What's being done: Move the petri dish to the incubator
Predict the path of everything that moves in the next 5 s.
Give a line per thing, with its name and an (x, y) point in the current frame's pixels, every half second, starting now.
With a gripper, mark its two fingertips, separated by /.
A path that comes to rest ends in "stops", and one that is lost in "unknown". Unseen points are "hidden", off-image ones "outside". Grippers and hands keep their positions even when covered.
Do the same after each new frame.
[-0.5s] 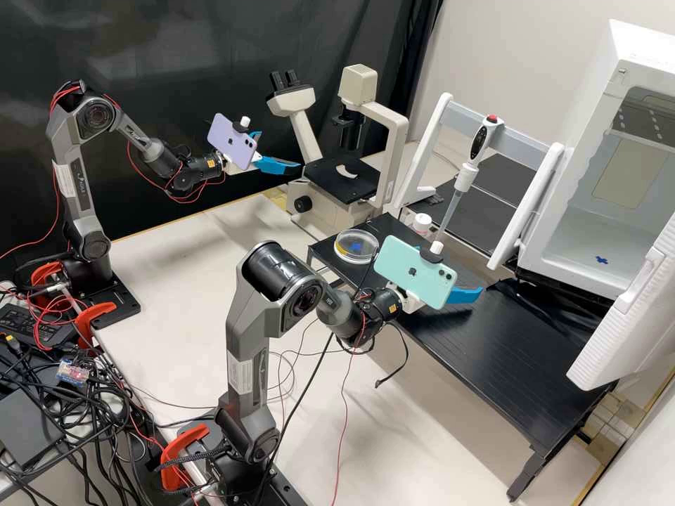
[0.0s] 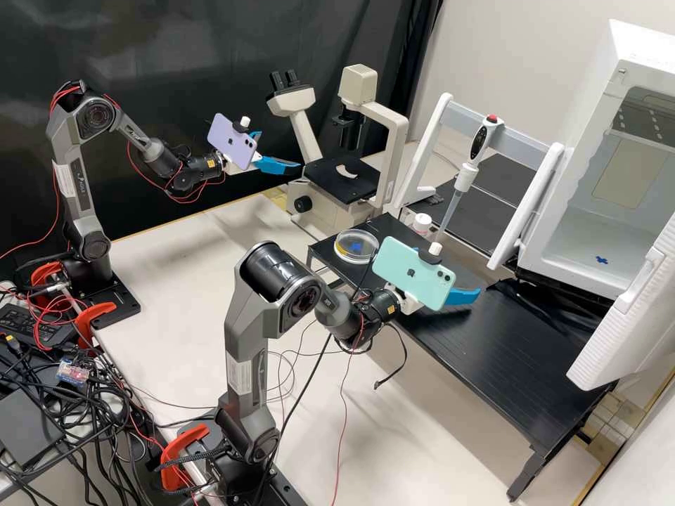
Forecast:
clear petri dish: (356, 246) (356, 246) (356, 246) (356, 246) (356, 246) (356, 246) (356, 245) (385, 248) (455, 257) (528, 270) (581, 277)
robot's right gripper: (478, 292)/(424, 253) (429, 260)/(370, 228) (390, 247)/(328, 228) (374, 252)/(339, 239) (374, 251)/(339, 238) (374, 251)/(339, 238) (377, 252)/(342, 239) (387, 253)/(352, 240) (458, 265)/(422, 245) (557, 286)/(520, 257) (611, 294)/(577, 261)

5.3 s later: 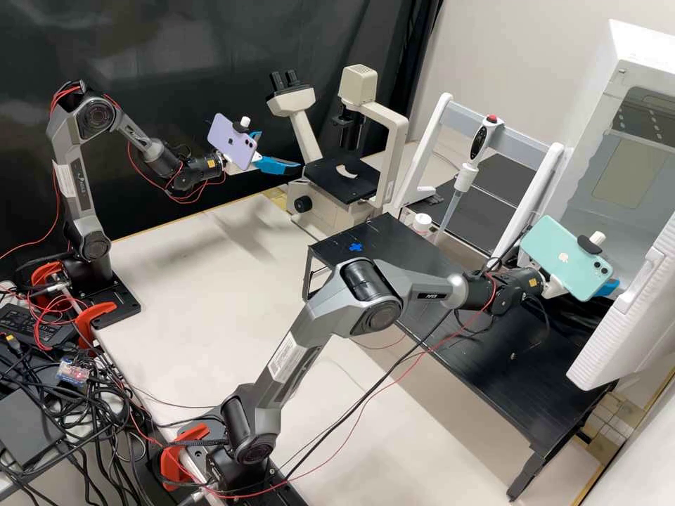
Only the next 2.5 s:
clear petri dish: (592, 270) (601, 258) (605, 258) stops
robot's right gripper: (617, 281)/(584, 250) (626, 267)/(593, 240) (645, 281)/(588, 234) (641, 286)/(583, 242) (638, 296)/(581, 248) (631, 325)/(574, 268)

